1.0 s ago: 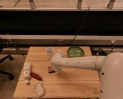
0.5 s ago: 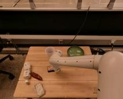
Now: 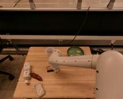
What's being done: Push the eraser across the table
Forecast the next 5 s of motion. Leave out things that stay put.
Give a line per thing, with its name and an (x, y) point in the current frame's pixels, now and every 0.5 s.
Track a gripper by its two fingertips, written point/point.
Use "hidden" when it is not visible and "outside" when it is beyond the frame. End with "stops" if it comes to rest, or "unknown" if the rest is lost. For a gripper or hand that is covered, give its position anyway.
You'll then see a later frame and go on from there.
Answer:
small black and orange eraser: (50, 69) (49, 68) (49, 67) (48, 67) (47, 66) (43, 64) (42, 64) (41, 63) (39, 62) (38, 62) (38, 62)
robot's right gripper: (55, 72)/(54, 71) (54, 71)/(54, 71) (54, 71)/(53, 70) (53, 70)/(52, 69) (52, 69)/(51, 68) (48, 67)/(48, 66) (47, 66)/(46, 65) (46, 66)/(45, 65) (44, 65)/(44, 65) (43, 65)/(43, 64) (42, 63)/(42, 63)

